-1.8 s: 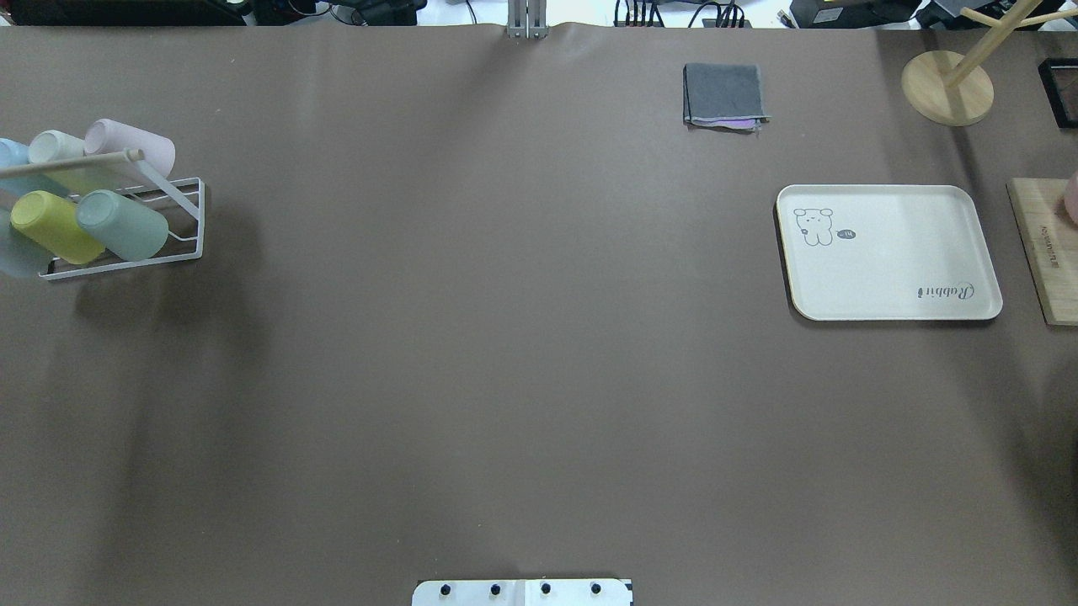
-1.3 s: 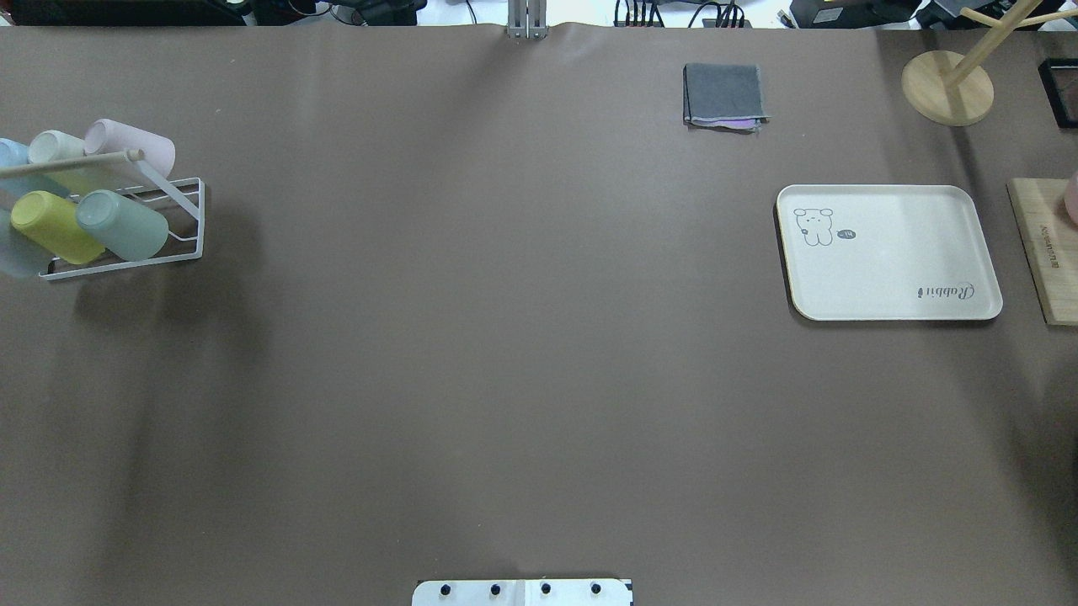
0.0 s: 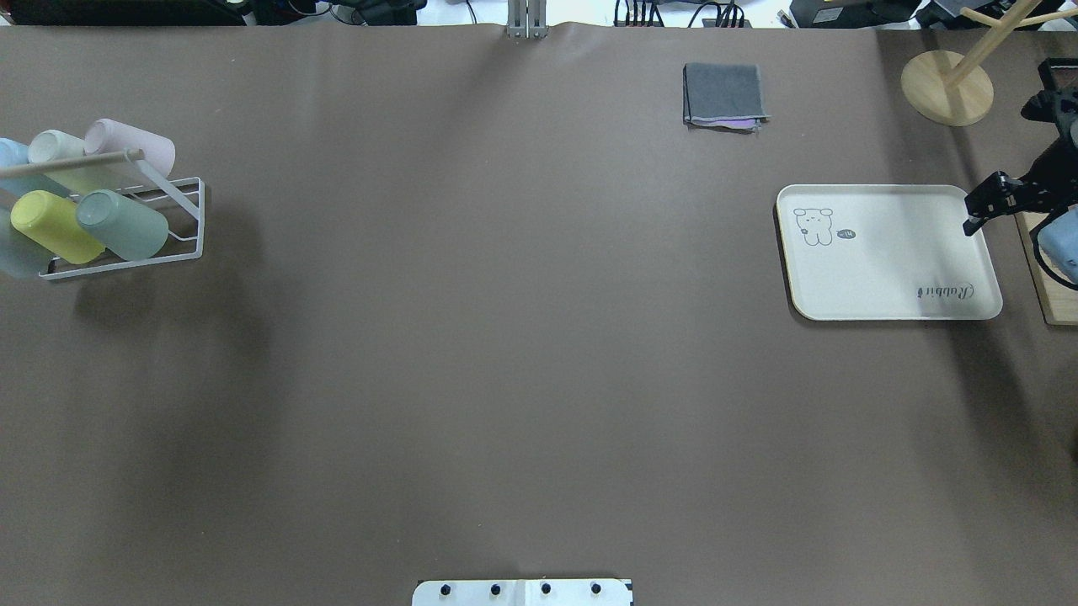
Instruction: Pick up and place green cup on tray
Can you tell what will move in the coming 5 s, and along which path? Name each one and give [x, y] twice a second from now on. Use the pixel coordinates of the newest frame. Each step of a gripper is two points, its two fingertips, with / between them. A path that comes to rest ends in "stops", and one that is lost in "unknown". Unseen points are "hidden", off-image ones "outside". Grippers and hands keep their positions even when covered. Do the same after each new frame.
white rabbit tray: [888, 253] [888, 253] [888, 253] [888, 253] [888, 253] [886, 253] [884, 247] [882, 237] [882, 240] [855, 242] [753, 247]
robot's left gripper: outside outside outside/[36, 137] [52, 165]/[135, 204] [158, 216]/[197, 288] [149, 231]/[146, 304] [132, 220]/[92, 281] [148, 236]/[93, 284] [156, 249]/[96, 289] [155, 246]/[92, 282] [151, 239]/[87, 274]
robot's right gripper: [966, 234]/[1028, 241] [963, 237]/[1021, 243] [970, 244]/[1019, 249] [978, 256]/[1011, 259] [973, 266]/[998, 269] [974, 269]/[991, 270] [981, 269]/[985, 270] [987, 255]/[990, 256] [995, 256]/[999, 256] [984, 258]/[987, 258] [879, 265]/[882, 265]

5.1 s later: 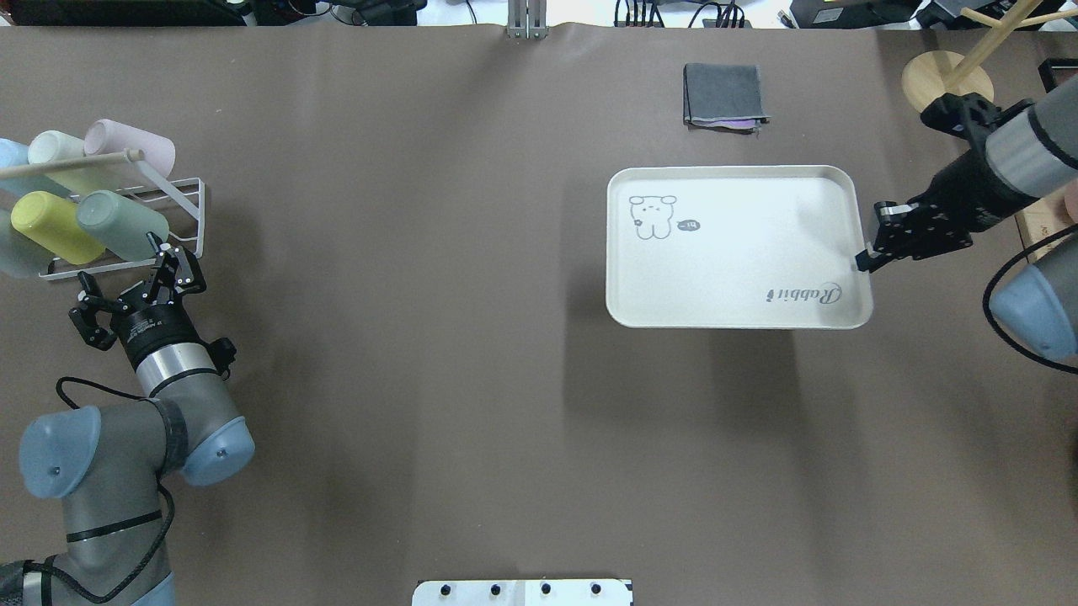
white rabbit tray: [738, 247] [655, 279] [572, 311] [490, 342] [475, 352] stops
green cup: [123, 224] [122, 223] [122, 223] [121, 222] [113, 218] [77, 212] [43, 169] [40, 135] [116, 149] [303, 250] [469, 336]
robot's left gripper: [151, 236]/[87, 272] [161, 219]/[99, 252] [165, 207]/[104, 240] [159, 203]/[100, 234] [149, 202]/[102, 227] [111, 198]/[65, 223] [78, 151]/[25, 176] [82, 105]/[43, 138] [208, 152]/[208, 194] [377, 242]/[399, 288] [471, 317]/[496, 362]
robot's right gripper: [861, 266]/[864, 267] [731, 296]/[734, 296] [643, 342]/[647, 343] [600, 365]/[604, 365] [585, 373]/[589, 373] [583, 354]/[610, 357] [626, 285]/[683, 293] [750, 257]/[806, 265] [910, 259]/[970, 260] [1036, 259]/outside outside

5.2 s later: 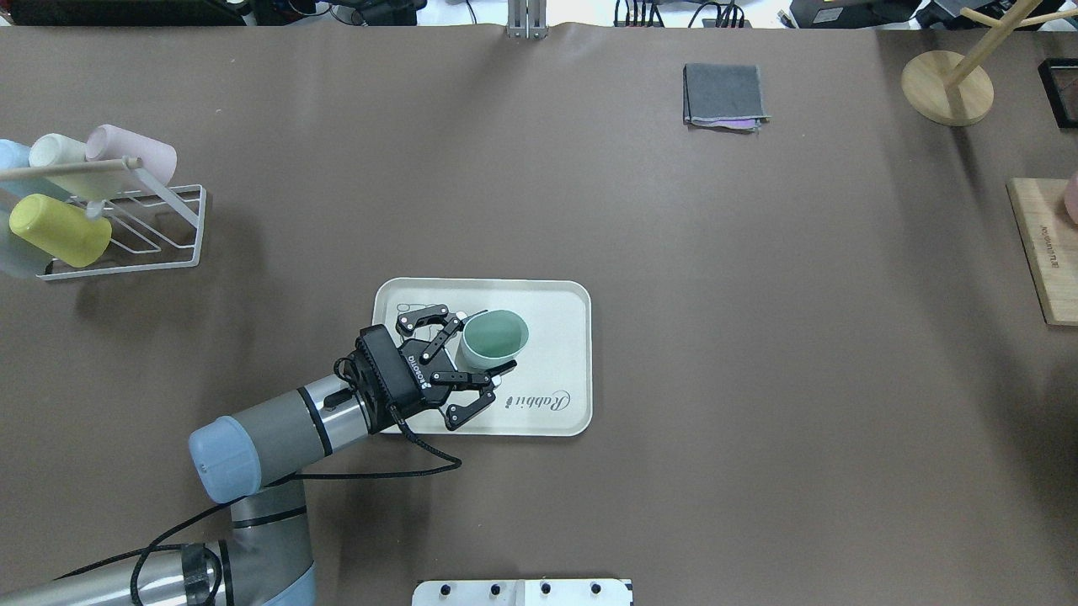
robot's left gripper: [491, 319]/[515, 362] [494, 311]/[517, 352] [496, 308]/[519, 347] [501, 305]/[524, 342] [504, 305]/[527, 343] [502, 307]/[524, 344] [493, 302]/[523, 353] [492, 299]/[523, 352] [480, 279]/[514, 335] [457, 183]/[504, 239] [346, 66]/[406, 117]

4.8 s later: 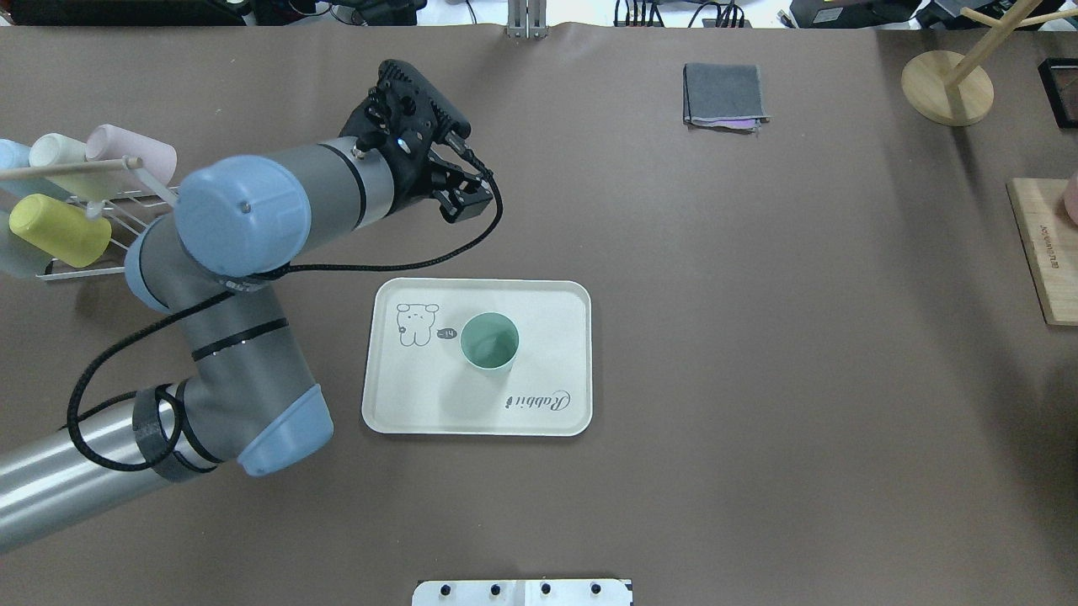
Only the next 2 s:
robot's left gripper: [424, 118]/[477, 172] [199, 29]/[272, 68] outside/[44, 64] outside outside

